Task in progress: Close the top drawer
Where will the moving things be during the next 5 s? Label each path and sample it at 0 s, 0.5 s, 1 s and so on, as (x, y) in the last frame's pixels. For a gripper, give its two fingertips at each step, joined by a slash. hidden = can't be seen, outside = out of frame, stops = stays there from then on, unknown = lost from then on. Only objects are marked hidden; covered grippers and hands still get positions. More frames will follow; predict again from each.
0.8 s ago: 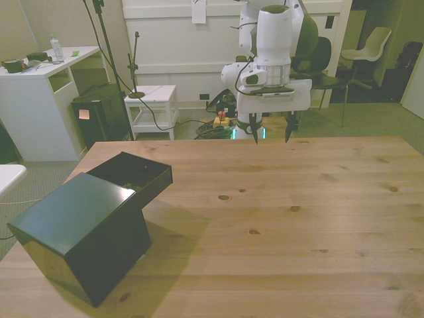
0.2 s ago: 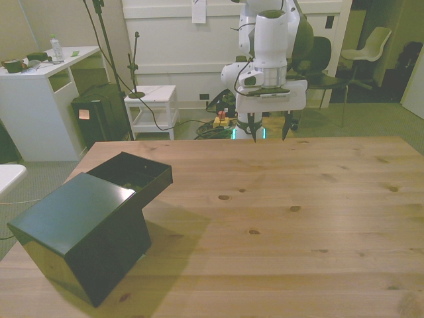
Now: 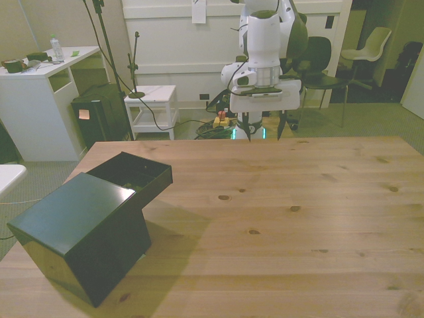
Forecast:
black drawer: (123, 184) (123, 184) (123, 184) (123, 184) (123, 184) (123, 184) (123, 184) (122, 184) (112, 190) (101, 196) (89, 206)
gripper: (253, 139)/(278, 137) (222, 133)/(247, 134) (190, 136)/(214, 138) (163, 140)/(186, 144) (161, 152)/(180, 157) (166, 162)/(174, 164) (171, 167)/(171, 167) (160, 168)/(160, 168) (149, 170)/(149, 170) (136, 173)/(136, 173) (125, 180)/(125, 180)

